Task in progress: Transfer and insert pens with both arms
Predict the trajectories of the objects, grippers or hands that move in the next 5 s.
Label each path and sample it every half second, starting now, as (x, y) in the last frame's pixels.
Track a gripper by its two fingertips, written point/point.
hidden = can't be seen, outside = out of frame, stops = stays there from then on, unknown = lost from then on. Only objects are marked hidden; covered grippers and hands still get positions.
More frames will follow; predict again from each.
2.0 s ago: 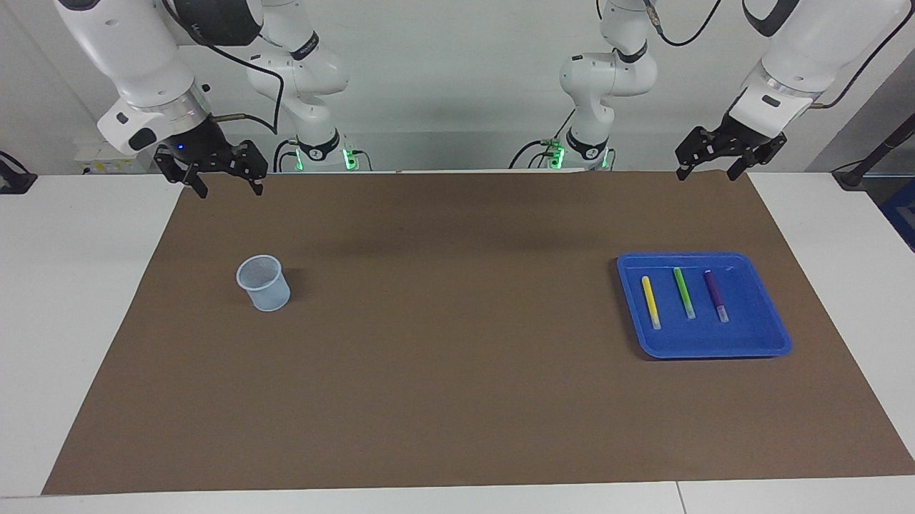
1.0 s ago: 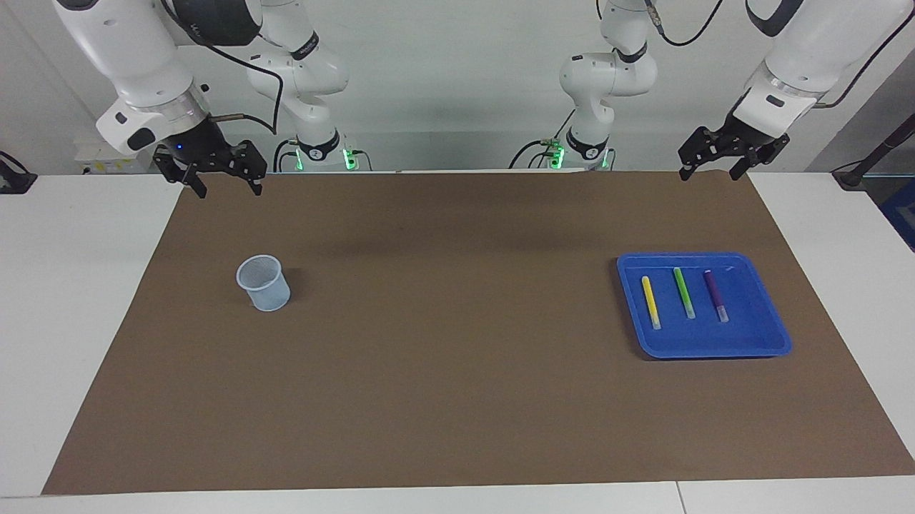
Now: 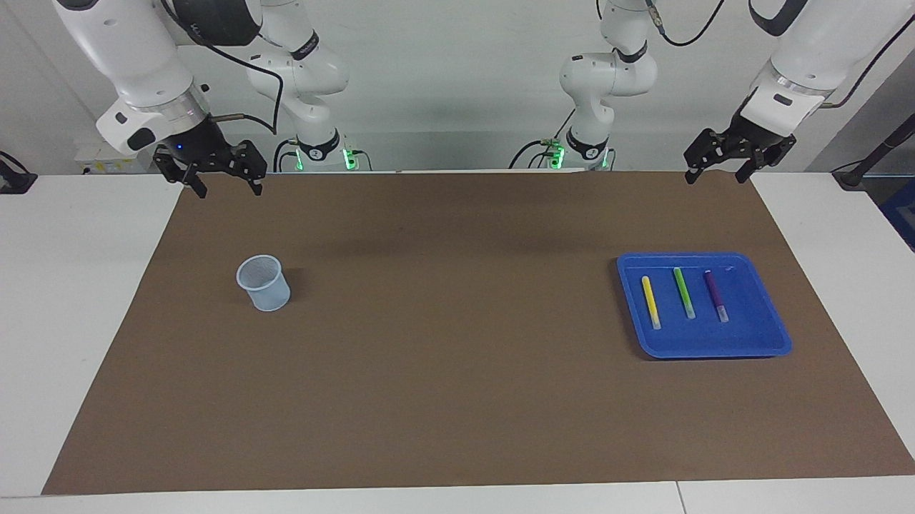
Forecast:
yellow pen: (650, 303) (650, 303) (650, 303) (650, 303) (650, 303) (650, 303) (650, 303) (650, 303) (652, 304) (651, 302) (668, 286)
robot's left gripper: (692, 179)/(739, 178) (689, 197)/(735, 194) (673, 225)/(714, 221) (673, 248)/(712, 242) (661, 266)/(697, 260) (652, 293)/(687, 287) (646, 307)/(679, 301) (642, 311)/(670, 306) (652, 311)/(658, 310) (650, 310)/(656, 309) (666, 295)/(673, 293)

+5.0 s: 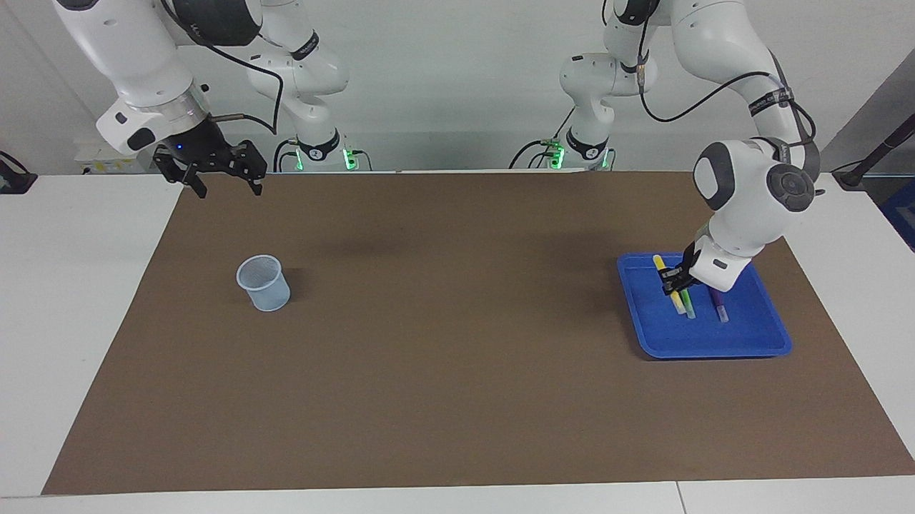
yellow pen: (669, 284) (675, 253) (647, 228) (624, 204) (586, 189) (548, 181) (537, 173) stops
robot's left gripper: (668, 293)/(675, 291) (675, 262)/(680, 258) (655, 235)/(657, 230) (631, 215)/(631, 209) (591, 197)/(590, 191) (551, 191)/(550, 185) (540, 183)/(539, 177) stops
robot's right gripper: (206, 194)/(258, 192) (206, 194)/(258, 192) (211, 192)/(263, 189) (271, 199)/(318, 186) (351, 200)/(391, 186) (422, 189)/(460, 177) (485, 183)/(523, 171) (503, 174)/(540, 162) (511, 172)/(543, 162) (524, 169)/(541, 164) (523, 171)/(539, 166)

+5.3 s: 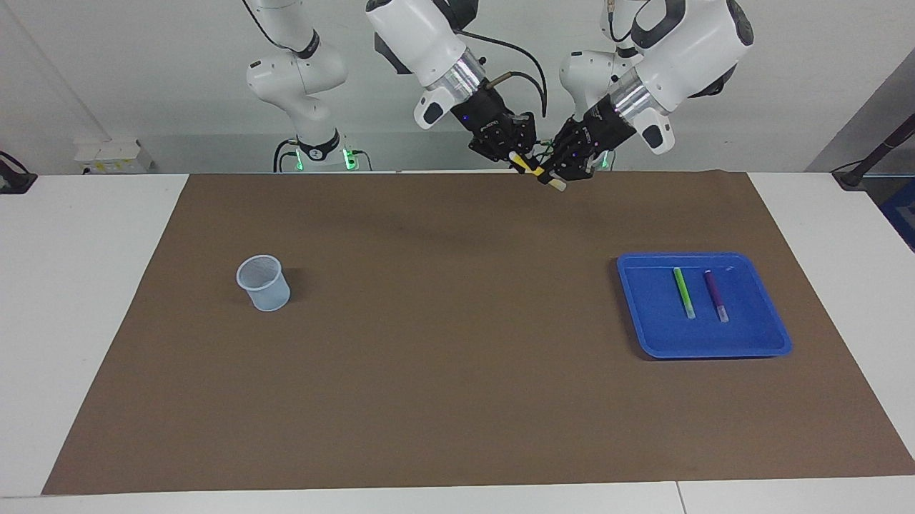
yellow pen: (538, 171) (538, 171) (537, 172) (518, 184) (449, 204) (348, 221) (268, 237) (272, 259) (272, 278) (264, 279) (258, 279)
robot's left gripper: (542, 181)/(541, 175) (542, 181)/(541, 175) (545, 186)/(542, 171) (552, 191)/(545, 166) (580, 198)/(575, 179) (628, 190)/(641, 180) (679, 189)/(698, 187) (692, 218)/(715, 216) (692, 254)/(714, 253) (690, 274)/(714, 272) (685, 296)/(708, 293)
robot's right gripper: (526, 171)/(537, 168) (527, 170)/(536, 168) (527, 171)/(535, 168) (519, 177)/(527, 174) (450, 206)/(458, 203) (337, 225)/(346, 221) (262, 237)/(271, 232) (261, 254)/(269, 249) (254, 259)/(263, 253) (242, 263)/(274, 245) (257, 244)/(289, 224)

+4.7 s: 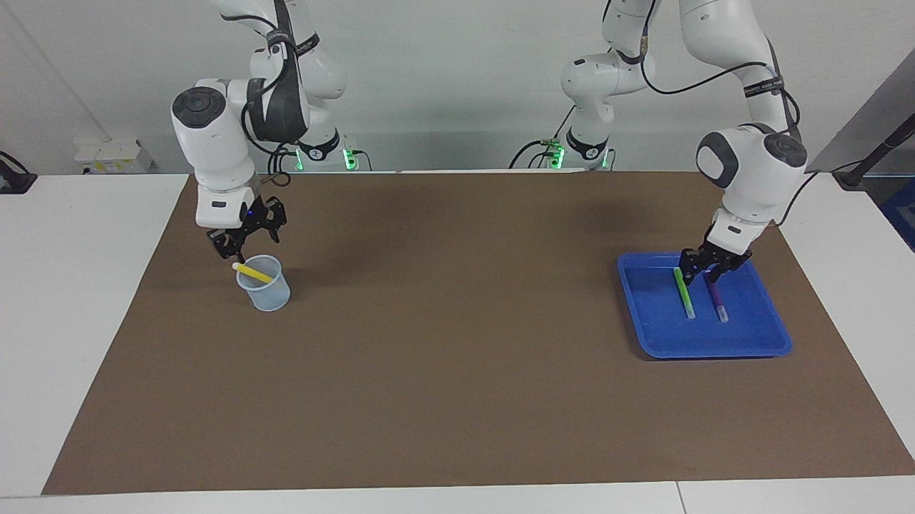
green pen: (683, 293) (683, 293) (683, 293) (682, 293) (684, 286) (688, 263) (684, 237) (663, 217) (632, 196) (601, 173) (580, 158)
robot's left gripper: (689, 283)/(713, 280) (684, 300)/(707, 298) (679, 302)/(699, 300) (681, 299)/(688, 298) (682, 292)/(688, 292) (698, 272)/(704, 270) (684, 246)/(689, 242) (667, 222)/(669, 218) (639, 203)/(638, 198) (604, 181)/(602, 176) (582, 166)/(580, 160)
robot's right gripper: (243, 261)/(275, 242) (268, 240)/(300, 220) (309, 232)/(341, 216) (367, 221)/(403, 207) (383, 220)/(422, 208) (404, 211)/(440, 201) (436, 200)/(470, 193) (446, 198)/(479, 191) (490, 179)/(522, 171) (532, 155)/(563, 141) (548, 146)/(579, 130)

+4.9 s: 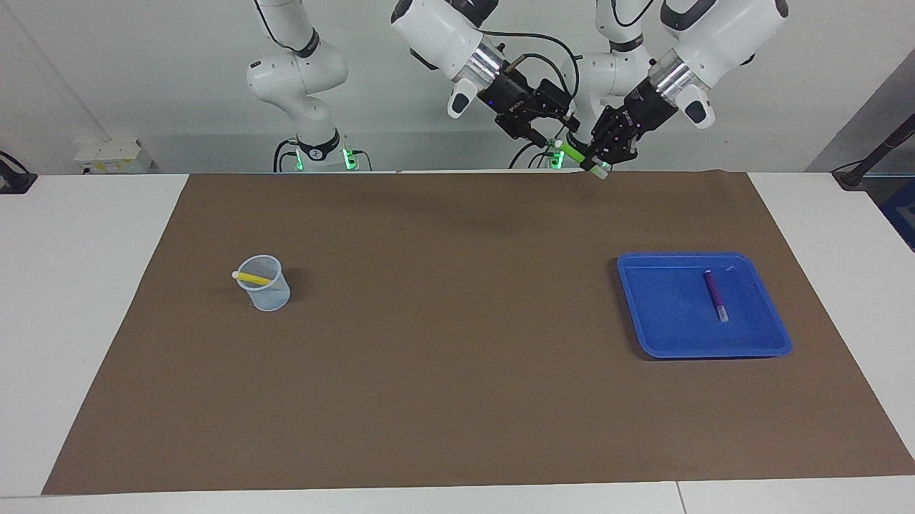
green pen: (582, 158) (575, 154) (576, 153) (576, 153) (569, 157) (523, 179) (436, 209) (337, 233) (284, 248) (267, 260) (266, 284)
robot's left gripper: (584, 168)/(582, 163) (574, 162)/(572, 157) (576, 161)/(573, 156) (577, 162)/(575, 156) (586, 168)/(576, 145) (625, 166)/(625, 148) (649, 165)/(666, 155) (680, 175)/(707, 170) (699, 210)/(728, 206) (701, 243)/(731, 240) (705, 266)/(735, 263)
robot's right gripper: (547, 145)/(578, 129) (558, 154)/(583, 142) (565, 156)/(578, 150) (568, 157)/(574, 154) (568, 157)/(575, 154) (538, 179)/(546, 176) (442, 216)/(450, 213) (328, 243)/(336, 238) (273, 255)/(281, 250) (266, 263)/(273, 257) (255, 268)/(272, 255)

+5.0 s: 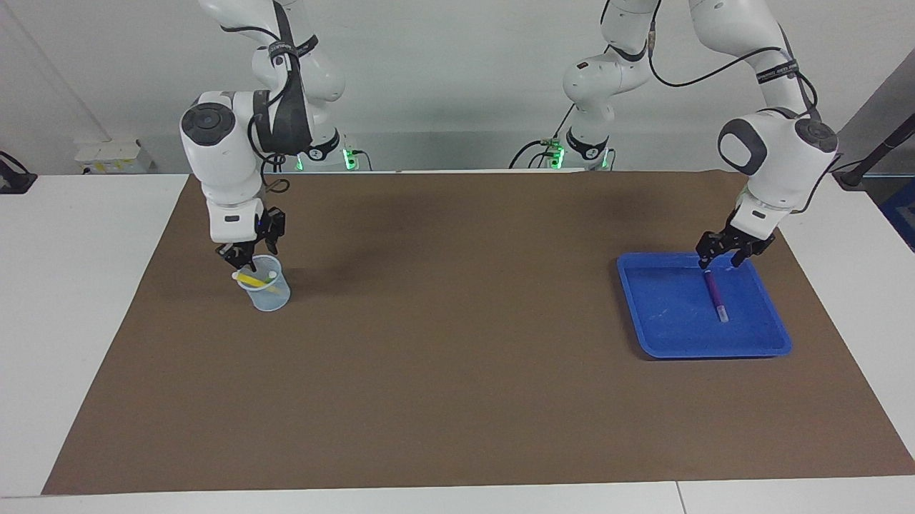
purple pen: (716, 296) (716, 296) (716, 296) (716, 296) (716, 296) (719, 288) (704, 262) (684, 231) (656, 202) (622, 180) (599, 168)
robot's left gripper: (705, 267)/(735, 265) (705, 288)/(736, 286) (702, 301)/(732, 300) (706, 302)/(728, 302) (717, 302)/(724, 302) (719, 295)/(725, 294) (710, 269)/(716, 267) (683, 237)/(687, 234) (657, 209)/(659, 204) (628, 187)/(628, 183) (601, 173)/(601, 169)
robot's right gripper: (254, 269)/(273, 254) (257, 273)/(294, 247) (292, 265)/(331, 242) (354, 243)/(394, 231) (361, 240)/(400, 230) (384, 233)/(421, 226) (438, 216)/(473, 209) (483, 200)/(514, 193) (509, 189)/(539, 180) (536, 166)/(566, 153) (563, 148)/(592, 133)

